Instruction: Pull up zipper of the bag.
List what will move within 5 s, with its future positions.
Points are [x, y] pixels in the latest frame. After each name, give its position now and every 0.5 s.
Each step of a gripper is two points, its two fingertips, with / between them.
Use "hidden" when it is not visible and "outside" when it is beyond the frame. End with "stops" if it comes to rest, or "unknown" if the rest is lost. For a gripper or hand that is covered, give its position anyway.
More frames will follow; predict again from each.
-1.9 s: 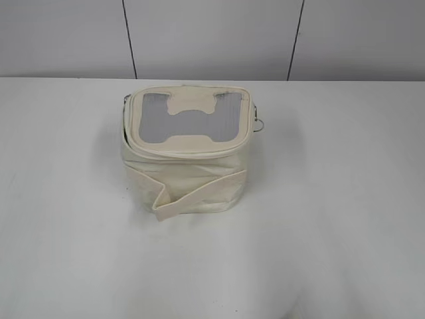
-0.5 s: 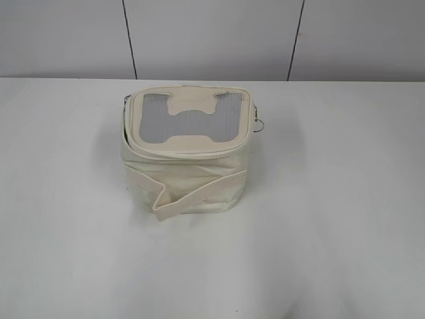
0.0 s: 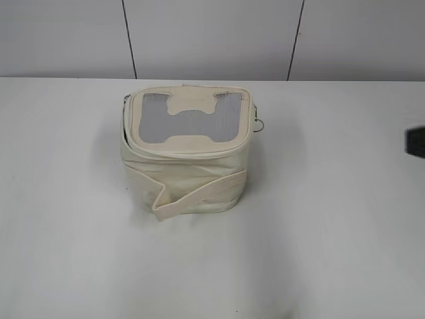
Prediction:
metal ring zipper pull: [126, 102] [126, 102] [126, 102] [119, 107] [116, 109] [116, 108] [116, 109] [117, 105] [116, 102] [105, 129] [166, 169]
robot's left gripper: outside outside outside outside [27, 25]/[36, 26] [58, 86]/[70, 98] [98, 115]/[111, 134] [114, 107]/[124, 122] [120, 108]/[120, 108] [90, 130]/[90, 130] [166, 188]/[166, 188]
robot's right gripper: [416, 137]/outside [215, 60]/[226, 55] [166, 85]/[175, 81] [164, 100]/[166, 100] [164, 101]/[166, 100] [164, 101]/[166, 100] [165, 100]/[166, 100] [165, 100]/[166, 100] stops

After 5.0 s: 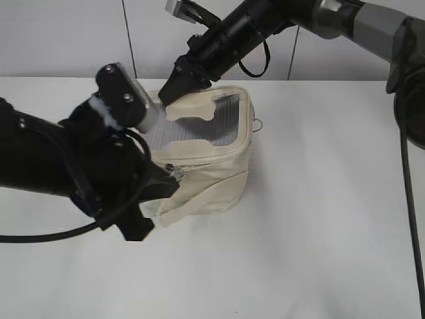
metal ring zipper pull: [173, 173] [172, 184] [177, 183] [175, 182] [175, 181] [176, 180] [177, 179] [177, 178] [179, 178] [178, 176] [174, 174]
metal ring zipper pull: [256, 122] [256, 120] [256, 120] [256, 120] [256, 122] hidden hidden hidden hidden [235, 160] [188, 171]
robot's left gripper: [175, 189]/[175, 189] [140, 168]/[157, 186] [134, 65]/[148, 72] [211, 64]/[218, 73] [210, 90]/[215, 97] [211, 95]/[212, 96] [211, 95]/[212, 96] [210, 95]/[211, 96] [210, 94]/[211, 95] [212, 96]/[213, 96] [216, 95]/[218, 95]
robot's right gripper: [162, 98]/[164, 98] [185, 68]/[200, 69] [269, 61]/[280, 65] [275, 115]/[293, 109] [266, 133]/[283, 123] [258, 132]/[274, 121] [247, 139]/[261, 128] [235, 133]/[245, 125] [250, 142]/[251, 141] [247, 192]/[248, 192] [167, 196]/[170, 195]

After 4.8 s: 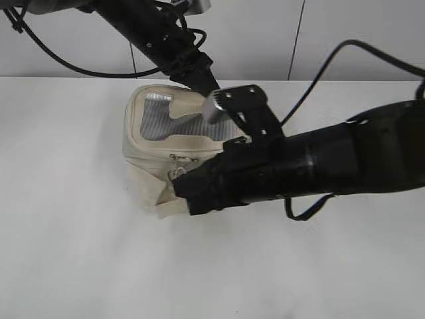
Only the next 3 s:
robot's left gripper: [216, 95]/[217, 95] [208, 76]/[220, 78] [156, 40]/[169, 42] outside stops
robot's right gripper: [176, 191]/[176, 191] [194, 212]/[220, 203] [333, 224]/[367, 211] outside stops

